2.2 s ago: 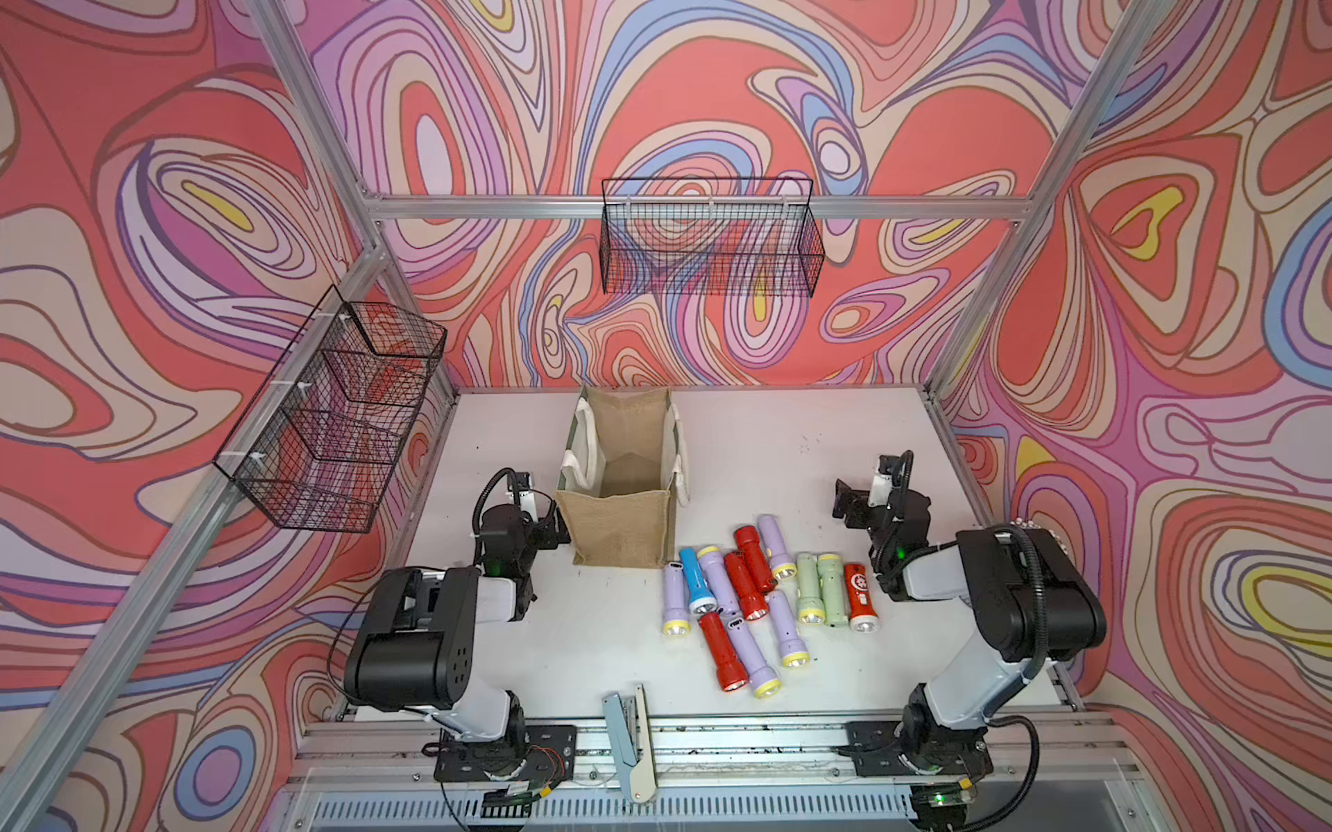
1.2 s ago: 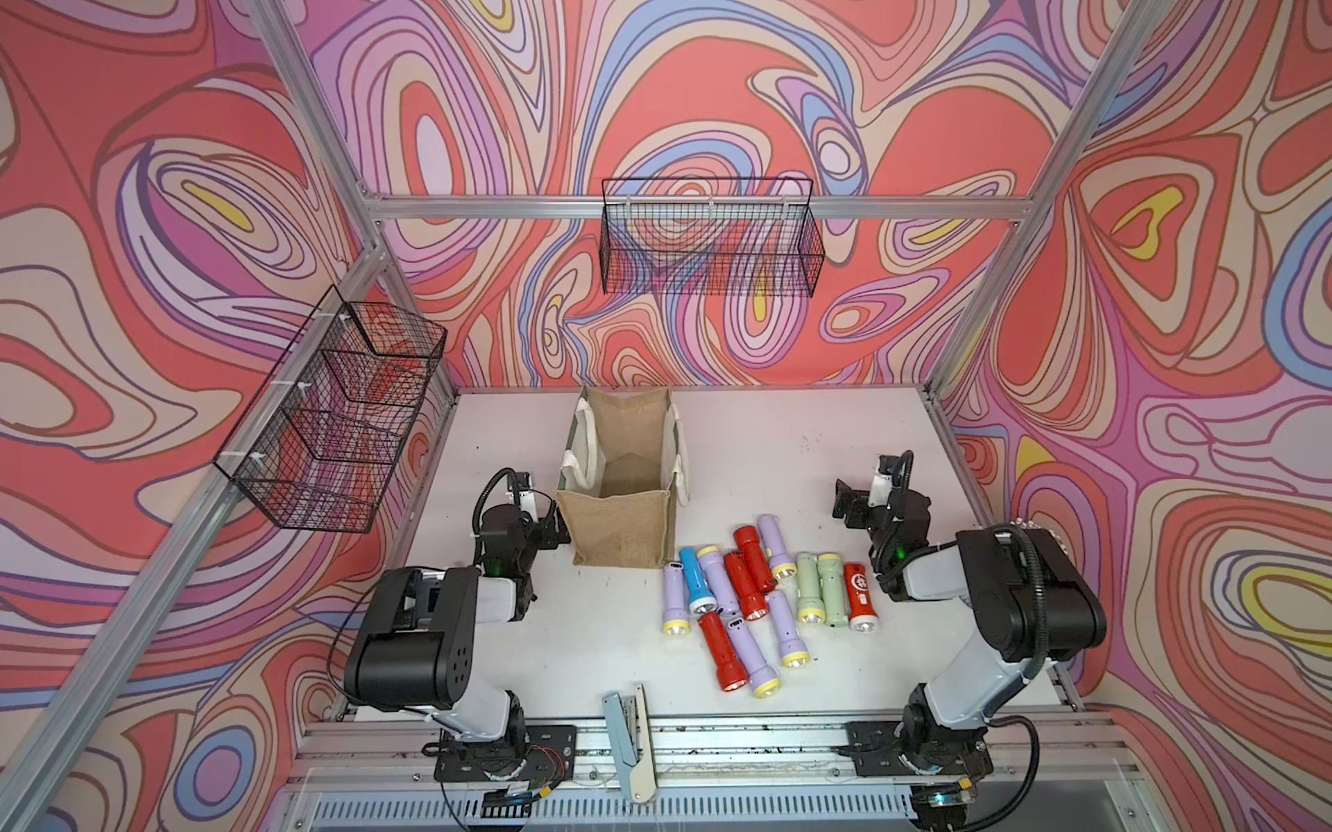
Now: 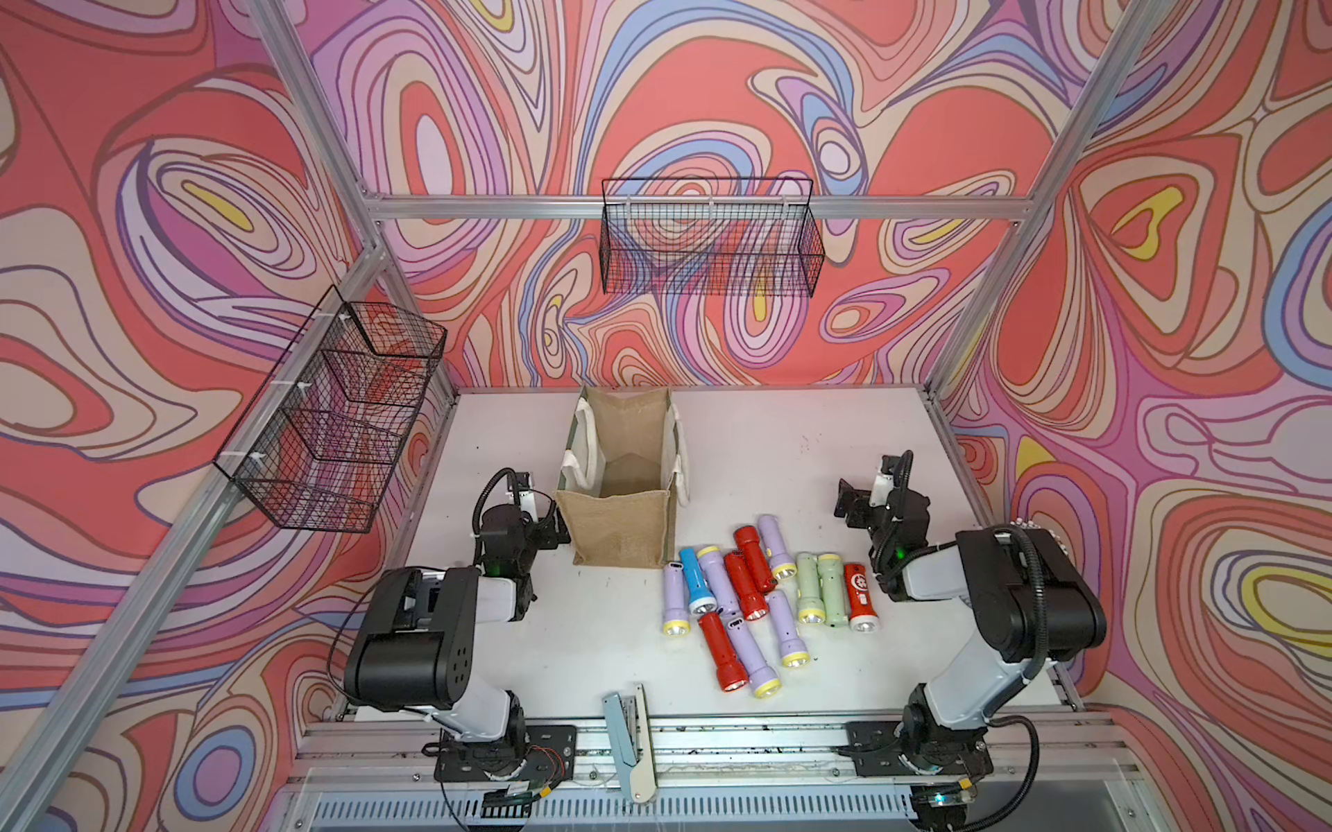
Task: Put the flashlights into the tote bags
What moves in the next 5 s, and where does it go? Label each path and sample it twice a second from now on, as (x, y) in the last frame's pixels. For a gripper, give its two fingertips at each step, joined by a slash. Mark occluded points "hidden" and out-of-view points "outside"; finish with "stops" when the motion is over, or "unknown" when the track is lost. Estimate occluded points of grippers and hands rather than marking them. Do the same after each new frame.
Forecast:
burlap tote bag: (622, 480) (622, 480) (622, 480) (622, 480) (608, 486) (593, 511) (592, 535) stops
robot's left gripper: (515, 503)/(563, 503) (470, 462)/(520, 446) (484, 454)/(527, 440) (544, 458)/(578, 451) (558, 463)/(559, 463) (534, 487)/(537, 487) (544, 532)/(552, 531) (519, 532)/(551, 526) (486, 523)/(522, 512) stops
robot's right gripper: (841, 482)/(887, 487) (870, 420)/(916, 431) (828, 406)/(869, 413) (796, 420)/(834, 425) (797, 428)/(836, 433) (801, 437)/(838, 442) (809, 450)/(848, 456) (839, 503)/(881, 512) (847, 550)/(890, 563) (855, 579)/(888, 594) (848, 580)/(876, 591)

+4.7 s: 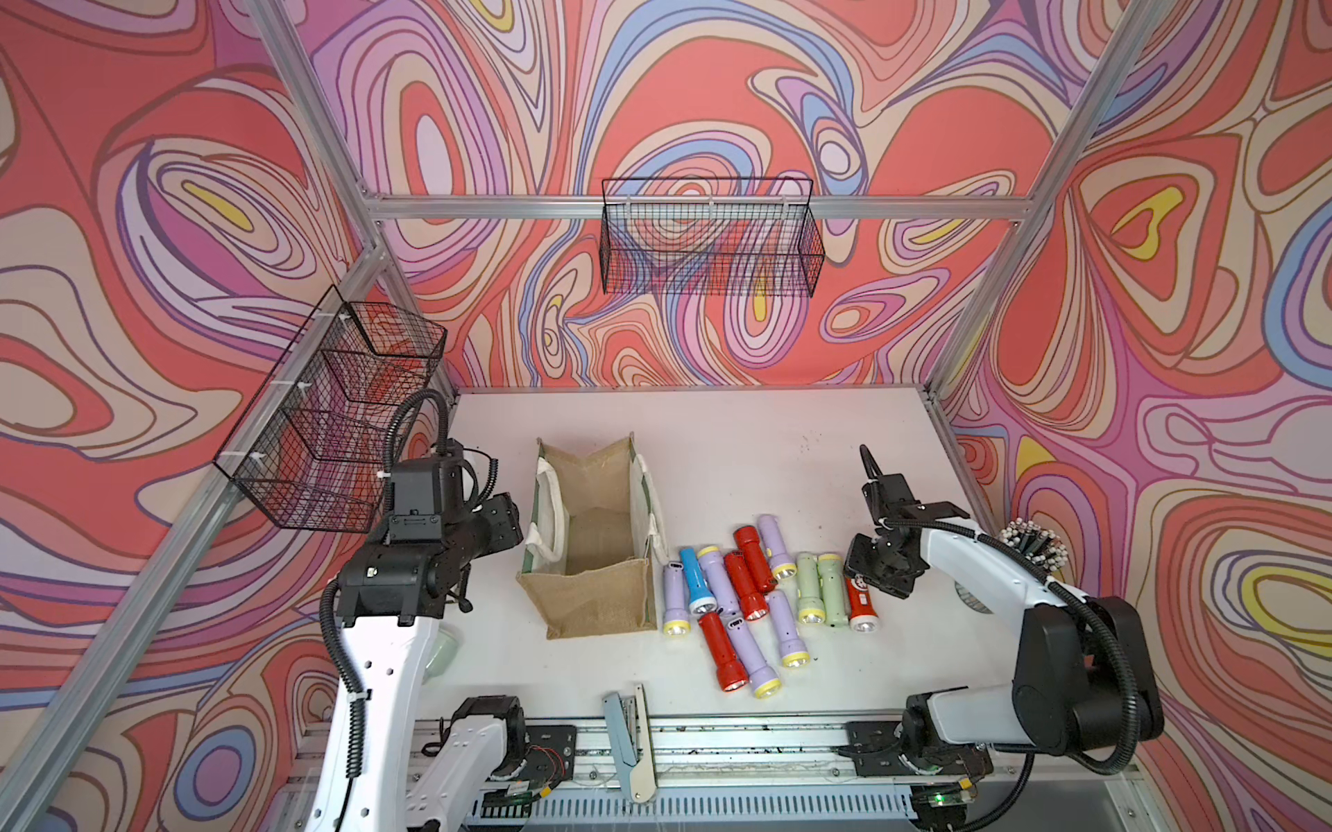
red flashlight with white rim: (860, 595) (862, 597) (864, 595) (872, 582) (862, 491) (716, 428) (627, 453) (593, 519) hidden hidden hidden
robot's left gripper: (477, 521)/(514, 509) (481, 513)/(517, 502) (485, 512)/(520, 501) (491, 510)/(524, 499) (516, 518)/(547, 508) (541, 514)/(541, 514) stops
robot's right gripper: (849, 575)/(879, 588) (851, 582)/(876, 590) (855, 584)/(874, 590) (865, 569)/(883, 575) (856, 475)/(874, 482) (707, 410)/(722, 414) (605, 430)/(619, 432) (571, 514)/(586, 513) (592, 536)/(608, 532) (610, 556)/(626, 552) (605, 555)/(633, 547)

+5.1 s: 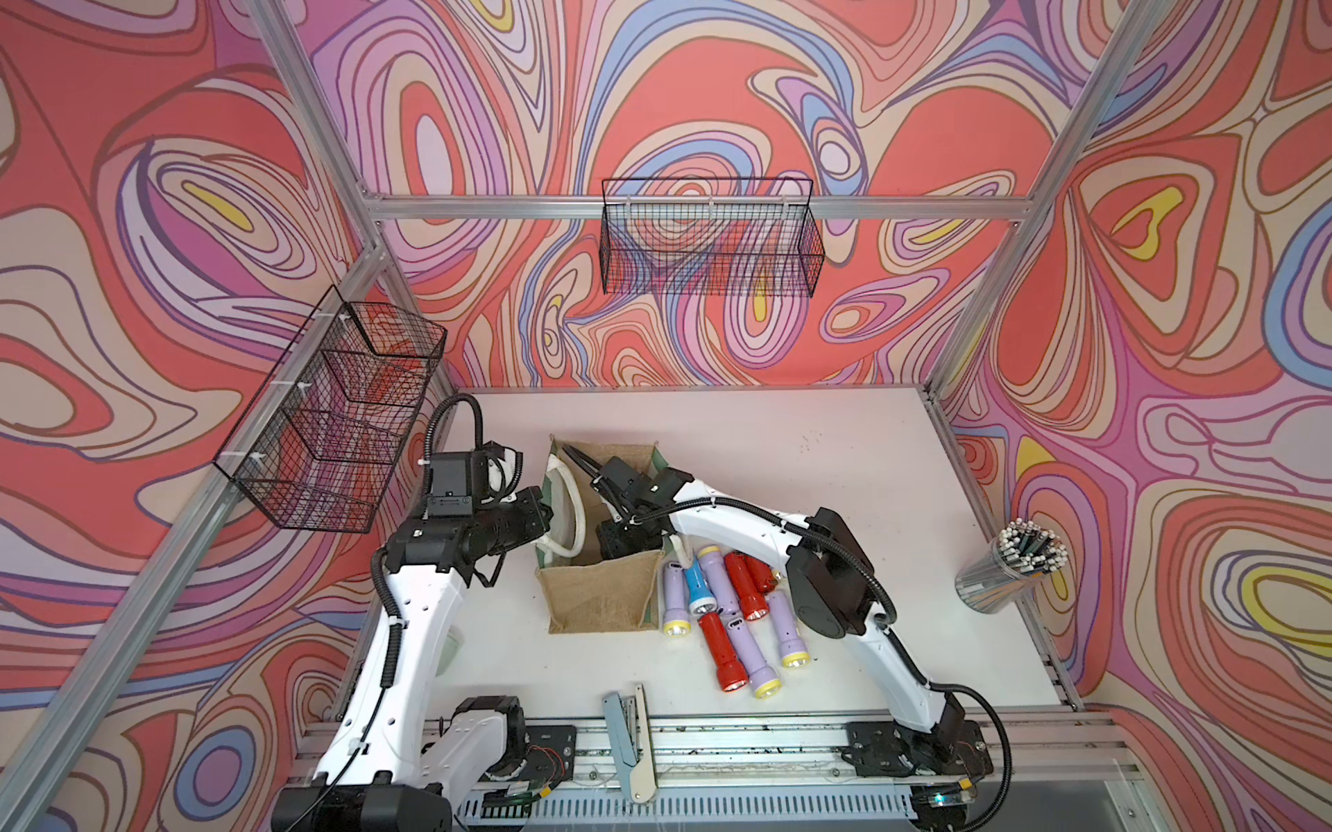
robot's right gripper: (604, 555)/(632, 546) (594, 516)/(626, 502) (645, 460)/(680, 447) (800, 484)/(835, 486) (841, 569)/(872, 576) (828, 597)/(857, 606) (824, 603)/(849, 609) (827, 615)/(851, 620) (823, 612)/(847, 616) (825, 611)/(843, 614) (828, 545)/(848, 549)

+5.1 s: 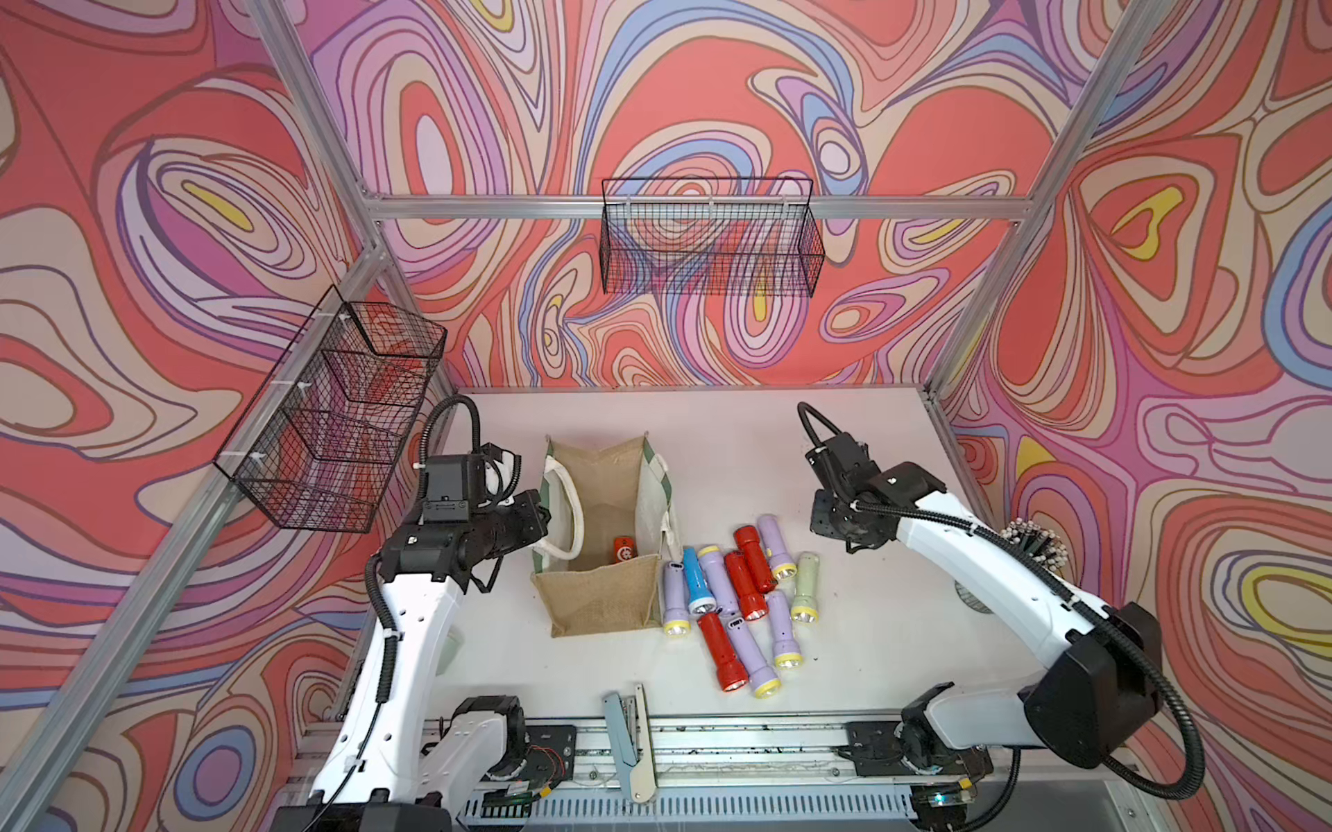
pale green flashlight: hidden (778, 421) (651, 421) (597, 453) (593, 496) (604, 527) (606, 545) (602, 546) stops
robot's right gripper: (827, 521)/(847, 525) (756, 446)/(774, 450) (632, 444)/(649, 442) (584, 486)/(599, 483) (587, 533)/(602, 528) (604, 558)/(620, 553) (616, 564)/(632, 559) (617, 567)/(640, 557) (606, 560)/(633, 545) (591, 536)/(617, 519) (623, 484)/(652, 466)

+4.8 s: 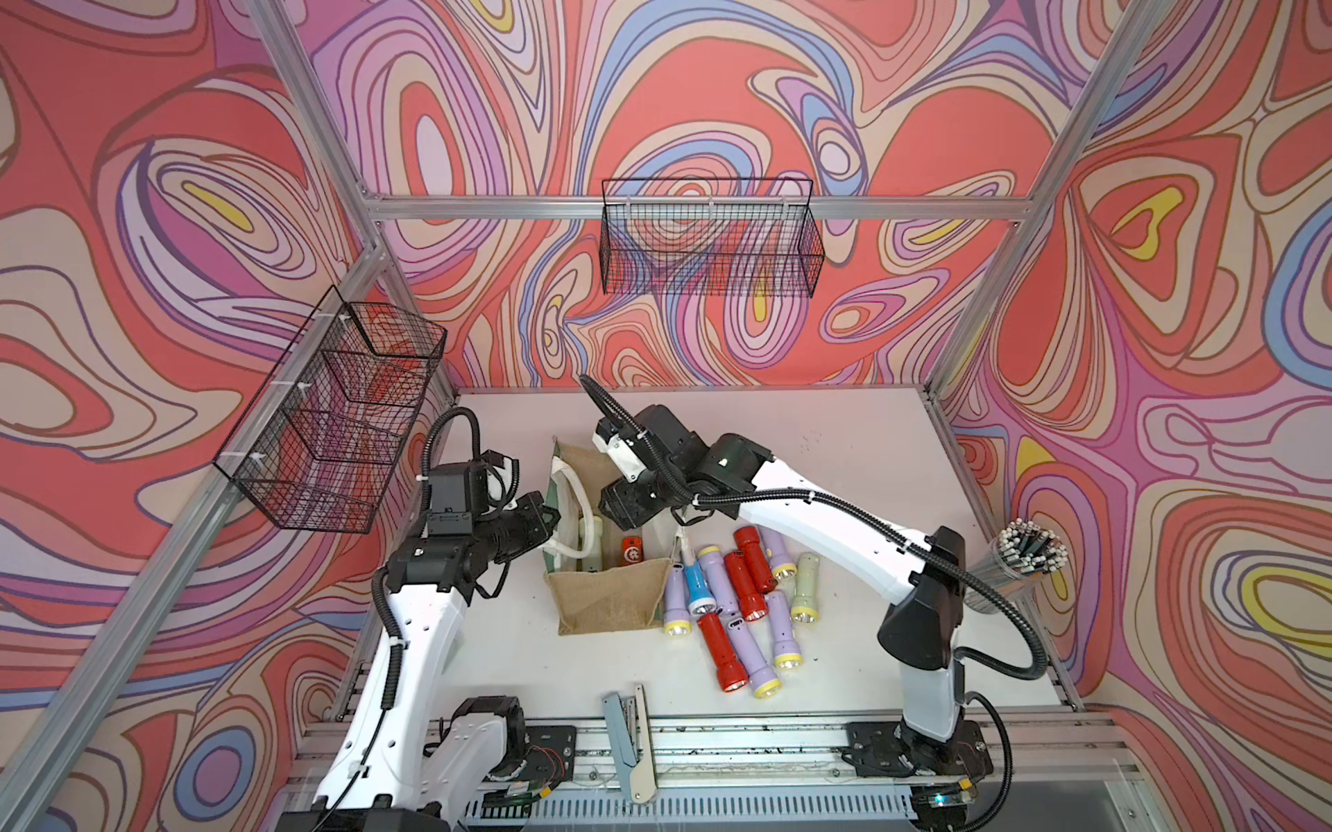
pale green flashlight: (805, 587) (805, 587) (805, 587) (805, 587) (805, 587) (805, 587) (813, 585) (820, 583) (819, 552) (789, 485) (689, 456)
robot's left gripper: (556, 514)/(556, 514) (552, 517)/(553, 516) (554, 517)/(555, 517) (537, 518)/(555, 509) (548, 486)/(569, 479) (571, 488)/(592, 483) (571, 488)/(592, 483) (569, 488)/(590, 483) (568, 492)/(589, 487) (562, 494)/(584, 489) (553, 498)/(577, 493)
robot's right gripper: (602, 508)/(630, 489) (700, 457)/(732, 450) (752, 528)/(785, 527) (776, 557)/(811, 557) (806, 574)/(843, 580) (796, 574)/(826, 582) (800, 581)/(822, 587) (804, 585)/(821, 589) (813, 548)/(831, 551) (784, 470)/(801, 472) (667, 450)/(683, 446)

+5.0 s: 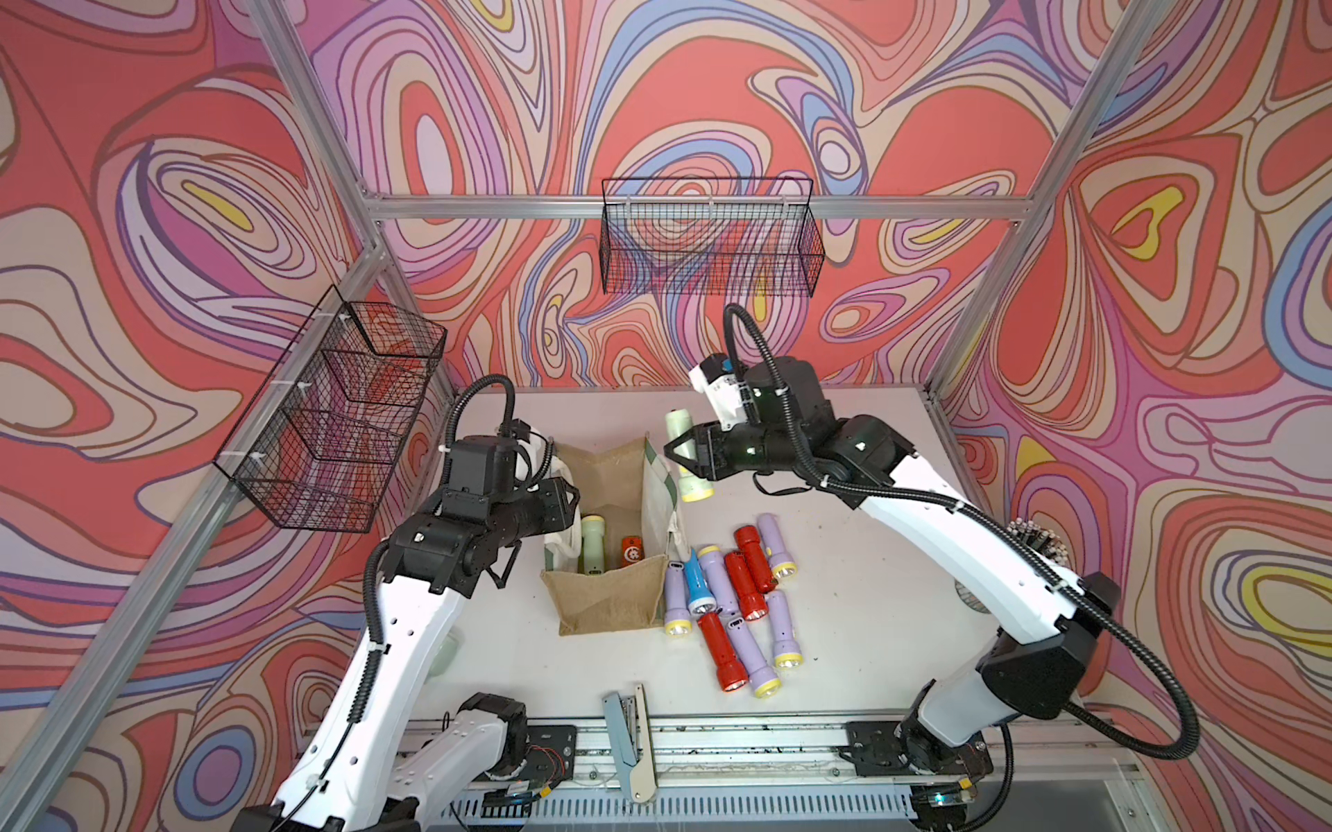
pale green flashlight: (689, 456) (614, 478) (597, 530) (612, 547) (610, 562) stops
robot's left gripper: (553, 498)/(577, 493) (532, 502)/(558, 497) (525, 507)/(550, 500) (529, 503)/(554, 497) (530, 502)/(555, 495) (541, 498)/(564, 491) (565, 493)/(590, 490) (569, 497)/(600, 499) (558, 509)/(588, 510) (587, 500)/(587, 500) (593, 478)/(593, 478)
robot's right gripper: (667, 450)/(683, 446) (596, 478)/(609, 475) (580, 525)/(595, 521) (598, 550)/(614, 547) (591, 551)/(621, 544) (587, 530)/(618, 522) (653, 460)/(688, 450) (756, 446)/(793, 447) (769, 448)/(806, 451) (787, 449)/(827, 453) (786, 448)/(826, 452)

